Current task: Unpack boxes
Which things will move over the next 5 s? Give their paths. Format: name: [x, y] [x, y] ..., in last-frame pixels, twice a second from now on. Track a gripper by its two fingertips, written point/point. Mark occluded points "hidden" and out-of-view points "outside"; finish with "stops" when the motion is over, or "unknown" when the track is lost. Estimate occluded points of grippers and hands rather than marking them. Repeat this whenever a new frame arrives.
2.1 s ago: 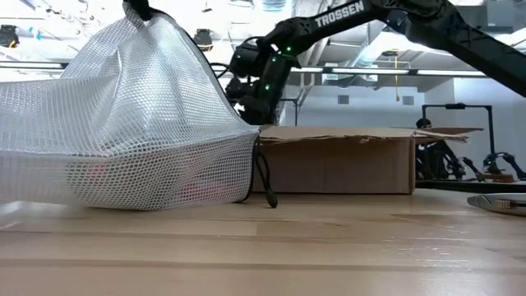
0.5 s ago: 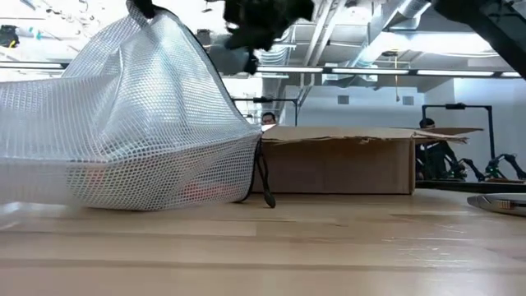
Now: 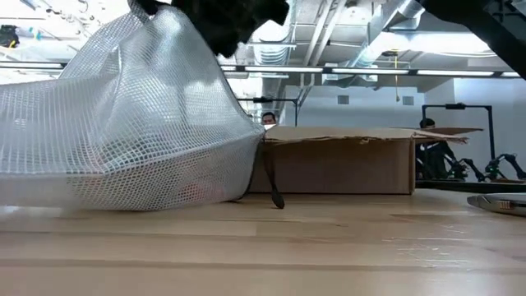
gray wrapped item: [171, 81] [133, 145] [130, 155] stops
left gripper: [153, 16]/[147, 20] [148, 12]/[142, 17] [145, 12]/[140, 17] [143, 13]/[137, 18] stops
right gripper: [187, 77]/[178, 76] [196, 96]/[173, 89] [241, 110]/[234, 107] [269, 141]/[262, 137] [282, 168]/[268, 163] [290, 180]/[276, 174] [287, 181]/[274, 175] [284, 182]/[272, 176] [283, 180]/[274, 175] [282, 171]/[273, 166] [280, 155]/[271, 152]

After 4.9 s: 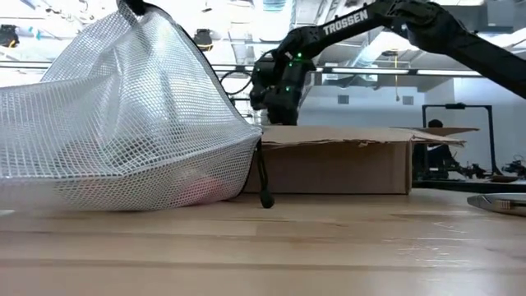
brown cardboard box: [327, 160] [326, 159] [325, 159] [325, 159] [324, 159] [324, 159] [323, 159] [319, 159] [315, 159] stops
left gripper: [141, 16]/[135, 20] [139, 15]/[133, 19] [138, 15]/[132, 19] [136, 15]/[131, 19] [135, 15]/[130, 19] [134, 16]/[128, 20] [133, 16]/[127, 21] [129, 18]/[123, 22] [124, 20]/[119, 24] stops
right gripper: [280, 153]/[271, 150] [279, 163]/[270, 159] [279, 173]/[269, 168] [278, 183]/[268, 177] [279, 178]/[268, 173] [280, 174]/[268, 169] [281, 169]/[269, 165] [281, 175]/[270, 170] [282, 181]/[271, 175] [280, 184]/[271, 178] [276, 183]/[268, 178]

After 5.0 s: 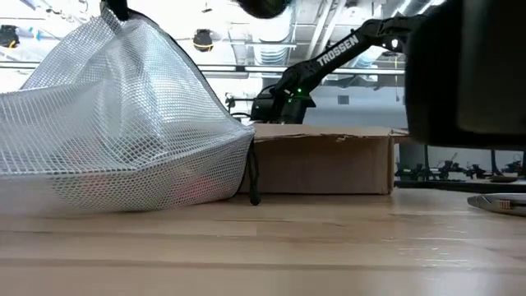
brown cardboard box: [311, 159] [311, 159] [311, 159] [311, 159] [307, 159] [302, 159] stops
left gripper: [124, 21]/[118, 25] [124, 21]/[118, 25] [125, 21]/[120, 25] [127, 21]/[121, 25] [131, 21]/[125, 25] [137, 19]/[131, 24] stops
right gripper: [276, 183]/[268, 178] [282, 183]/[274, 178] [279, 175]/[270, 170] [277, 167]/[265, 163] [277, 170]/[266, 166] [277, 179]/[268, 174] [278, 184]/[271, 179] [278, 184]/[273, 181] [280, 169]/[276, 167] [284, 145]/[279, 144] [227, 106]/[223, 103]

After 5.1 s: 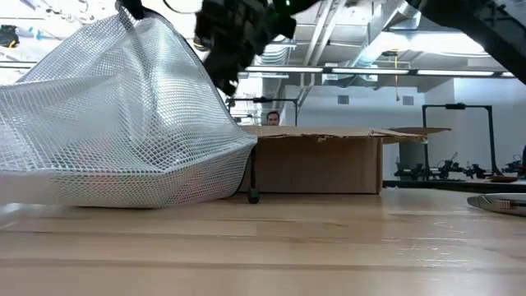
right gripper: [213, 97]/[209, 95] [205, 113]/[196, 106] [257, 135]/[244, 131] [283, 154]/[268, 150] [278, 166]/[264, 160] [281, 174]/[267, 167] [279, 166]/[267, 161] [275, 160]/[263, 155] [275, 160]/[263, 155] [274, 162]/[260, 156] [272, 163]/[256, 157]

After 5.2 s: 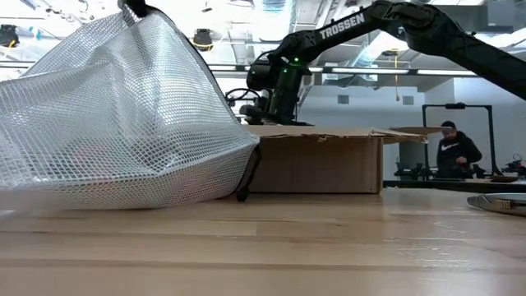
pale pink packet: hidden hidden hidden hidden hidden hidden hidden hidden [268, 99] [229, 63] [196, 67]
right gripper: [271, 164]/[254, 158] [262, 160]/[245, 154] [276, 172]/[261, 165] [275, 177]/[262, 171] [270, 179]/[258, 172] [273, 179]/[261, 173] [279, 178]/[268, 173] [285, 178]/[275, 173] [283, 143]/[274, 138] [232, 86]/[233, 80] [205, 74]/[210, 67]

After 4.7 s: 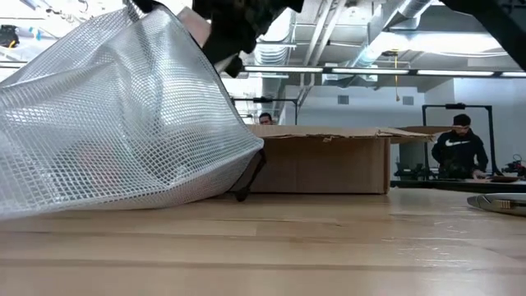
white mesh zipper pouch: [116, 128] [116, 127] [117, 125] [113, 122] [111, 121] [111, 121] [109, 122] [109, 122] [109, 122] [117, 113] [136, 95]
brown cardboard box: [306, 160] [310, 160] [314, 160] [316, 160] [322, 160] [332, 160] [334, 160] [334, 160] [334, 160] [334, 158] [335, 155]
gray wrapped item: [140, 160] [131, 161] [123, 162] [118, 163] [117, 163] [117, 163] [117, 163] [117, 163] [117, 163] [143, 154] [196, 136]
pale pink packet: [204, 39] [191, 86] [179, 134] [173, 154] [173, 154] [173, 154] [173, 154] [173, 154] [173, 154] [173, 154] hidden
left gripper: [148, 13]/[142, 17] [141, 8]/[135, 11] [134, 2]/[129, 5] [127, 0]/[121, 2] [124, 0]/[119, 2] [123, 0]/[118, 2] [120, 0]/[115, 2] [119, 0]/[113, 2] [119, 0]/[113, 2] [119, 0]/[113, 2] outside
right gripper: [201, 64]/[207, 58] [208, 80]/[211, 73] [216, 96]/[215, 88] [249, 124]/[246, 118] [285, 152]/[280, 142] [292, 144]/[286, 137] [277, 116]/[268, 116] [280, 97]/[255, 116] [237, 143]/[231, 135] [247, 124]/[246, 112] [284, 40]/[280, 44]

